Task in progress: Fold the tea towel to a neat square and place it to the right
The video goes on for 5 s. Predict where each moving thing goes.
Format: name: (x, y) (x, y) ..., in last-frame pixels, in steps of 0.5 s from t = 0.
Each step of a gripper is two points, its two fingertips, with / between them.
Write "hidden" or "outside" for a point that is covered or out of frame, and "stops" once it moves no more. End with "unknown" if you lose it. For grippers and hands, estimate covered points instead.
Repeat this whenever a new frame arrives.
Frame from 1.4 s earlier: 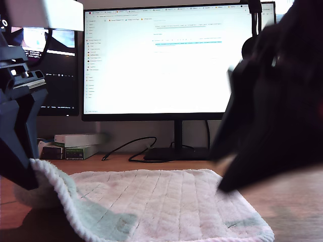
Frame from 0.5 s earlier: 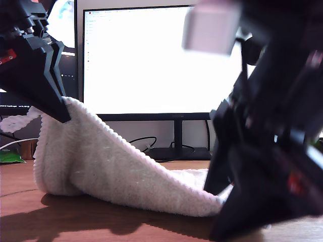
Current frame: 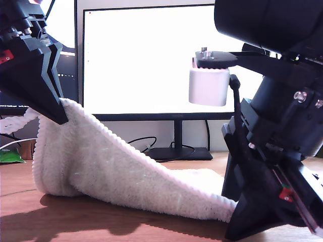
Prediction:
fluffy pale tea towel: (124, 173) (131, 178) (138, 183) (146, 194) (150, 205) (144, 201) (139, 197) (136, 196) (136, 198) (135, 201) (135, 202)
left gripper: (64, 123)/(68, 114) (37, 136)/(40, 127) (11, 149)/(11, 139) (0, 162)/(0, 152) (3, 174)/(4, 163) (21, 177)/(23, 167) (38, 179)/(41, 171) (46, 178)/(50, 170) (46, 173)/(50, 164) (45, 167)/(49, 157) (44, 99)/(47, 94)
right gripper: (229, 238)/(224, 201) (254, 229)/(247, 198) (278, 220)/(271, 195) (301, 219)/(292, 195) (311, 218)/(300, 195) (274, 201)/(267, 184) (237, 184)/(234, 174) (223, 179)/(221, 172) (221, 173)/(219, 166) (219, 161)/(216, 153) (218, 134)/(216, 129)

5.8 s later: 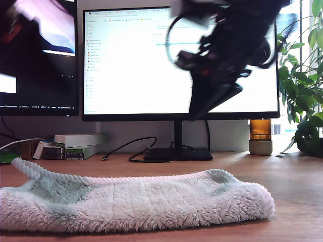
fluffy pale tea towel: (135, 202) (135, 202) (135, 202) (136, 202) (140, 202) (149, 199) (154, 201) (159, 203) (157, 206) (150, 208) (151, 207)
left gripper: (67, 93)/(69, 89) (58, 108)/(60, 104) (48, 191)/(53, 186) (36, 203)/(39, 199) (42, 205)/(45, 202) (65, 195)/(68, 192) (91, 186)/(94, 184) (117, 177)/(121, 175) (135, 172)/(139, 170) (149, 170)/(153, 168) (143, 144)/(146, 142)
right gripper: (192, 120)/(190, 115) (214, 139)/(212, 135) (209, 163)/(207, 159) (206, 173)/(204, 170) (218, 191)/(216, 188) (222, 197)/(219, 194) (216, 207)/(210, 204) (209, 218)/(202, 214) (190, 223)/(183, 219) (165, 223)/(158, 220) (166, 197)/(160, 194)

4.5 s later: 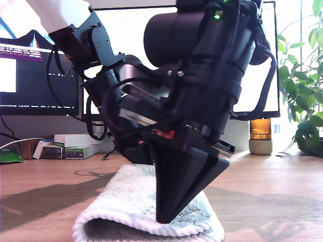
fluffy pale tea towel: (150, 208) (151, 207) (152, 206) (152, 206) (152, 206) (152, 206) (152, 206) (152, 206) (152, 206) (158, 204) (164, 201)
left gripper: (149, 170)/(153, 168) (143, 144)/(146, 142) (137, 119)/(140, 117) (119, 84)/(122, 81) (93, 60)/(97, 55) (63, 104)/(69, 98) (32, 192)/(61, 168) (53, 220)/(86, 188) (73, 238)/(102, 206) (92, 222)/(114, 197) (111, 197)/(126, 179)
right gripper: (165, 223)/(158, 220) (166, 197)/(160, 194) (167, 170)/(162, 167) (190, 128)/(186, 125) (227, 92)/(224, 88) (265, 119)/(260, 112) (259, 168)/(242, 146) (242, 181)/(223, 152) (235, 178)/(218, 148) (223, 175)/(208, 144) (208, 172)/(196, 140)

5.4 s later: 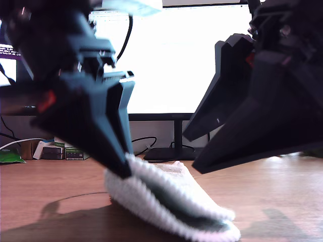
fluffy pale tea towel: (169, 199) (169, 170) (167, 173) (168, 178) (175, 175) (176, 170) (163, 178) (153, 183) (153, 190) (152, 193) (152, 195)
left gripper: (126, 177)/(135, 165) (147, 126)/(153, 115) (135, 132)/(142, 121) (117, 141)/(126, 128) (91, 137)/(105, 122) (71, 128)/(87, 113) (88, 130)/(98, 120) (106, 130)/(111, 124) (118, 149)/(121, 143) (118, 156)/(122, 151) (112, 154)/(116, 149)
right gripper: (197, 169)/(186, 137) (202, 195)/(200, 152) (203, 218)/(204, 174) (206, 206)/(212, 177) (227, 185)/(229, 159) (242, 154)/(240, 130) (211, 151)/(211, 136) (188, 155)/(188, 145) (185, 163)/(184, 155) (183, 177)/(181, 168) (189, 176)/(184, 163)

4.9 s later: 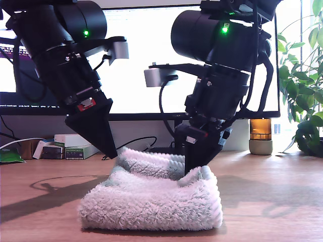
left gripper: (113, 158)/(118, 153) (107, 137)/(110, 133) (100, 116)/(103, 113) (99, 74)/(102, 71) (94, 46)/(97, 42) (80, 47)/(84, 41) (67, 48)/(71, 41) (67, 48)/(70, 41) (67, 49)/(70, 42) (66, 52)/(70, 45) (66, 55)/(70, 48)
right gripper: (189, 179)/(184, 166) (188, 161)/(184, 151) (188, 142)/(185, 136) (171, 120)/(168, 116) (155, 113)/(152, 109) (145, 128)/(144, 124) (135, 143)/(135, 139) (135, 157)/(134, 152) (135, 171)/(133, 165) (158, 172)/(155, 167) (181, 174)/(177, 169)

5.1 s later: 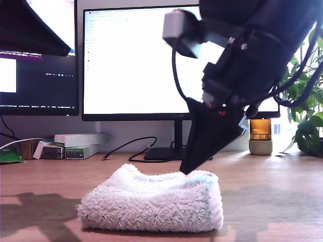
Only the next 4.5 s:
fluffy pale tea towel: (152, 201) (153, 201) (159, 194) (183, 188) (278, 182) (318, 187) (320, 185) stops
left gripper: (66, 56)/(70, 49) (65, 58)/(70, 50) (62, 64)/(67, 56) (61, 67)/(66, 60) (59, 70)/(64, 63) (62, 68)/(67, 61) (64, 65)/(69, 57) (67, 59)/(71, 51) (52, 60)/(57, 53) (31, 66)/(36, 59)
right gripper: (185, 174)/(181, 170) (159, 200)/(156, 196) (155, 197)/(151, 194) (174, 190)/(170, 187) (263, 178)/(260, 176) (322, 179)/(322, 177) outside (306, 109)/(301, 105) outside outside

